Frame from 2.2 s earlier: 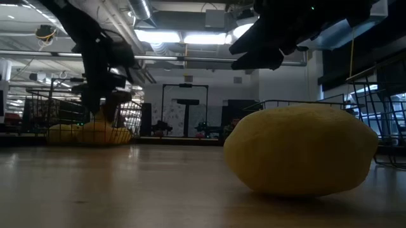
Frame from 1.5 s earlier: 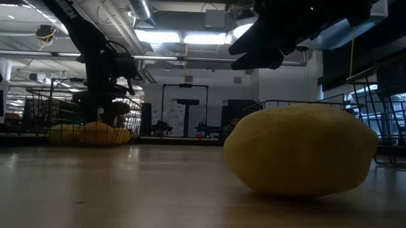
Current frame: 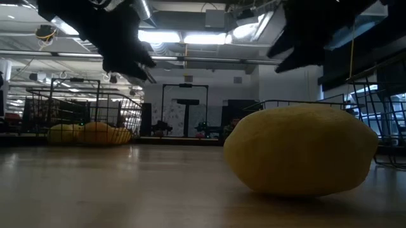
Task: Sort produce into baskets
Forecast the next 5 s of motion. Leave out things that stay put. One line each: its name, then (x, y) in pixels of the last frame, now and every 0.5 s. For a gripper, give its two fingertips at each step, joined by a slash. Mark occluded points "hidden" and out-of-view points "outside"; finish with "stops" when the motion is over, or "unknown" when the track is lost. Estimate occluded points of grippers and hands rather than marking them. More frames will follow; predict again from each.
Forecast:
yellow lemon: hidden hidden hidden hidden hidden hidden hidden (252, 83) (210, 65) (196, 49) (192, 42)
robot's left gripper: (147, 79)/(154, 68) (155, 66)/(159, 50) (156, 65)/(161, 48) (156, 65)/(161, 48) (155, 66)/(160, 49) (155, 65)/(160, 49) (155, 65)/(160, 49) (156, 65)/(161, 44) (178, 63)/(184, 33) (184, 69)/(191, 36) (195, 59)/(200, 25)
robot's right gripper: (267, 56)/(275, 71) (306, 93)/(319, 100) (314, 107)/(335, 109) (314, 129)/(336, 131) (311, 142)/(333, 141) (312, 147)/(327, 146) (272, 128)/(281, 132) (247, 86)/(252, 91) (205, 70)/(211, 73) (190, 53)/(196, 55) (186, 46)/(192, 50)

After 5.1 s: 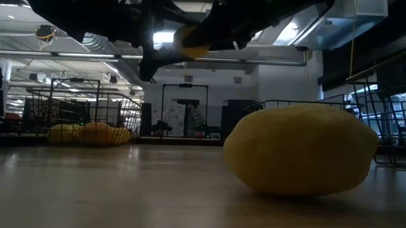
yellow lemon: (192, 41) (192, 42) (178, 40) (151, 39) (130, 54) (118, 79) (111, 96) (109, 113) (112, 122) (112, 123) (114, 125)
robot's left gripper: (195, 58)/(200, 25) (196, 53)/(198, 30) (183, 48)/(186, 27) (156, 39)/(159, 23) (132, 56)/(140, 50) (117, 82)/(128, 78) (109, 97)/(120, 97) (108, 111)/(118, 111) (111, 121)/(121, 123) (109, 122)/(121, 124) (109, 111)/(122, 113)
robot's right gripper: (186, 45)/(192, 50) (184, 42)/(192, 49) (203, 32)/(208, 41) (204, 37)/(208, 48) (204, 37)/(208, 48) (204, 38)/(209, 48) (205, 41)/(210, 51) (206, 42)/(211, 51) stops

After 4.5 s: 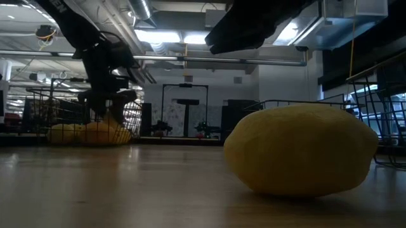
yellow lemon: (300, 150) (300, 150) (300, 150) (300, 150) (300, 150) (300, 150) (282, 149) (251, 149) (221, 149) (209, 150) (197, 151)
robot's left gripper: (109, 122)/(121, 124) (109, 111)/(122, 113) (130, 74)/(139, 66) (145, 54)/(147, 36) (166, 51)/(161, 26) (176, 65)/(168, 37) stops
robot's right gripper: (207, 44)/(212, 54) (207, 44)/(212, 54) (207, 43)/(212, 54) (230, 25)/(222, 49) (296, 19)/(267, 58) (310, 82)/(273, 123) (343, 136)/(301, 161) (283, 119)/(250, 137) (269, 124)/(226, 134) (262, 133)/(210, 137) (257, 121)/(198, 135)

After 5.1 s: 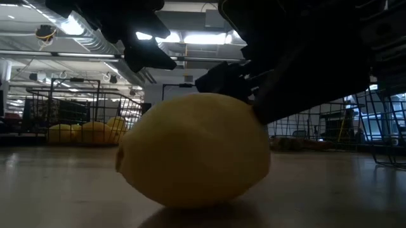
yellow lemon: (194, 151) (202, 142) (198, 138) (195, 139) (193, 141) (193, 141) (195, 141) (194, 141) (171, 88) (143, 55) (119, 70)
robot's left gripper: (174, 65)/(167, 36) (174, 66)/(166, 36) (174, 67)/(167, 39) (174, 82)/(167, 63) (183, 99)/(182, 81) (187, 128)/(182, 118) (192, 147)/(186, 138) (192, 147)/(188, 140) (169, 101)/(167, 91) (143, 52)/(149, 43) (111, 72)/(122, 74)
robot's right gripper: (253, 120)/(200, 135) (246, 129)/(212, 138) (222, 136)/(214, 138) (214, 132)/(210, 134) (209, 128)/(206, 131) (205, 124)/(202, 127) (204, 124)/(201, 126) (189, 109)/(190, 114) (216, 64)/(218, 77) (212, 118)/(221, 120) (210, 166)/(224, 162)

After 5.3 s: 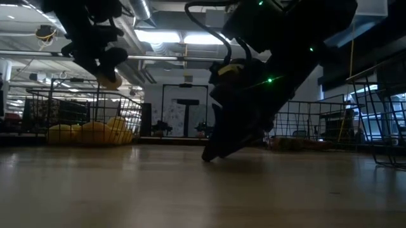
yellow lemon: (109, 80) (107, 99) (105, 106) (103, 113) (103, 115) (103, 118) stops
robot's left gripper: (103, 78)/(115, 81) (103, 95)/(114, 99) (98, 111)/(108, 117) (96, 114)/(106, 119) (94, 113)/(107, 120) (99, 105)/(112, 112) (120, 78)/(130, 74) (139, 60)/(140, 48) (127, 28)/(126, 26) (113, 28)/(112, 27) (112, 28)/(112, 28)
robot's right gripper: (206, 163)/(221, 161) (203, 161)/(218, 159) (202, 160)/(218, 157) (200, 158)/(216, 156) (200, 158)/(216, 156) (197, 161)/(213, 158) (198, 149)/(213, 147) (212, 71)/(219, 80) (256, 43)/(255, 49) (285, 36)/(285, 36) (293, 41)/(292, 43)

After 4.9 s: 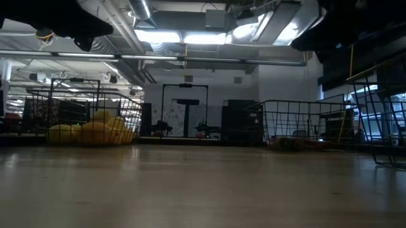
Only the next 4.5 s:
robot's left gripper: (113, 30)/(112, 29) (103, 33)/(103, 33) (94, 32)/(94, 32) (95, 45)/(95, 45) stops
robot's right gripper: (292, 45)/(291, 46) (308, 39)/(306, 41) (330, 47)/(328, 48) (325, 58)/(323, 59) stops

